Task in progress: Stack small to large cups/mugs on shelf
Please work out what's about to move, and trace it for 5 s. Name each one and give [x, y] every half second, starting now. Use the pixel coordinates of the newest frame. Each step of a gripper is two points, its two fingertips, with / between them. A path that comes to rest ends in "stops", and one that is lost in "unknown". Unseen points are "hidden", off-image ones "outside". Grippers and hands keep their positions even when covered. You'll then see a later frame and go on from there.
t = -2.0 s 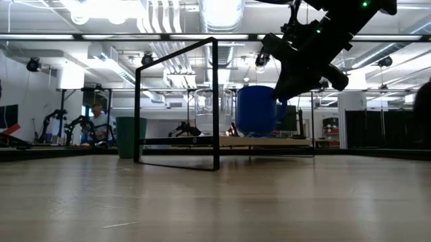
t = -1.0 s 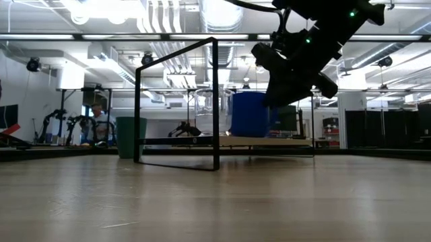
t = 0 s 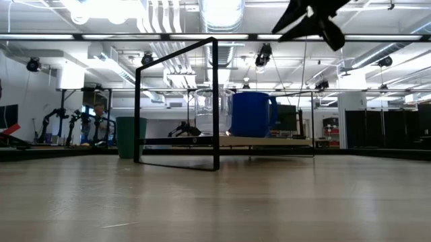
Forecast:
green cup: [131, 137] [131, 137] [131, 137] [131, 137] [131, 137] [131, 137] [131, 137] [131, 137] [134, 133] [148, 113] [162, 93]
robot's left gripper: outside [147, 15]/[152, 13] [145, 34]/[150, 30] [152, 64]/[157, 62] [142, 85]/[148, 85] [136, 102]/[142, 101] [134, 115]/[140, 115] [136, 116]/[142, 116] [130, 124]/[135, 124] [135, 125]/[135, 125] [156, 99]/[156, 99]
robot's right gripper: [272, 36]/[277, 42] [282, 14]/[285, 20] [280, 15]/[283, 21] stops

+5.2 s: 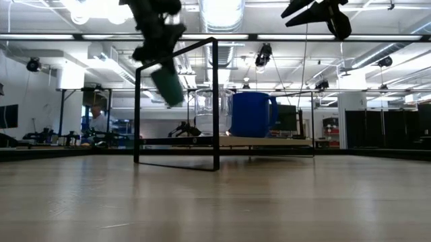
green cup: [168, 85] [197, 53] [227, 62] [254, 83] [264, 102] [265, 110] [265, 117] stops
robot's left gripper: [172, 72]/[172, 72] [196, 33]/[196, 33] [227, 42]/[227, 42] [253, 64]/[253, 64] [263, 82]/[263, 82] [268, 92]/[268, 92] [266, 97]/[266, 97] [267, 96]/[267, 96] [267, 95]/[267, 95] [271, 92]/[271, 92] [271, 92]/[271, 92]
robot's right gripper: [282, 18]/[285, 25] [282, 18]/[285, 25] [282, 19]/[285, 25] [287, 27]/[290, 32] [290, 32]/[294, 37] [291, 33]/[295, 38] [293, 36]/[297, 41] [297, 73]/[301, 76] [299, 96]/[299, 96] [290, 106]/[290, 106] [285, 118]/[285, 118]

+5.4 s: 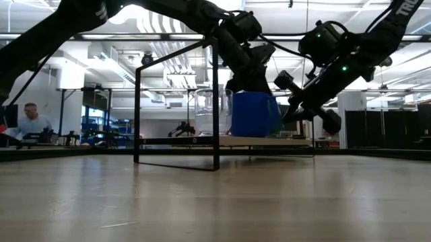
robot's left gripper: [270, 93]/[270, 93] [271, 93]/[271, 93] [273, 94]/[274, 92] [273, 93]/[276, 91] [275, 93]/[277, 91] [277, 84]/[280, 82] [267, 53]/[269, 51] [263, 53]/[264, 53] [260, 70]/[260, 70] [264, 84]/[264, 84] [260, 92]/[260, 92]
robot's right gripper: [282, 122]/[282, 122] [282, 123]/[282, 123] [283, 124]/[283, 124] [285, 123]/[285, 123] [286, 122]/[286, 122] [292, 108]/[292, 108] [296, 87]/[296, 87] [296, 83]/[296, 83] [289, 89]/[289, 89] [286, 88]/[286, 88] [275, 94]/[275, 94]

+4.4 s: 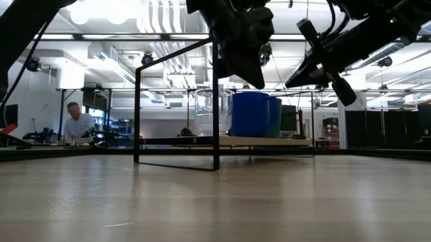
robot's left gripper: [264, 83]/[264, 83] [261, 90]/[261, 90] [256, 97]/[256, 97] [253, 100]/[253, 100] [252, 29]/[252, 29] outside outside outside outside outside outside
robot's right gripper: [286, 87]/[286, 87] [279, 95]/[279, 95] [268, 95]/[268, 95] [268, 94]/[268, 94] [273, 50]/[273, 50] outside outside outside [325, 30]/[325, 30] [329, 39]/[329, 39] [328, 43]/[328, 43]

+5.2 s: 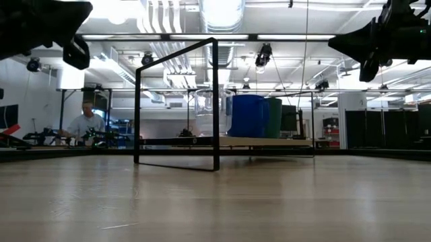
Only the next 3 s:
robot's left gripper: [91, 5]/[91, 5] [95, 32]/[95, 32] stops

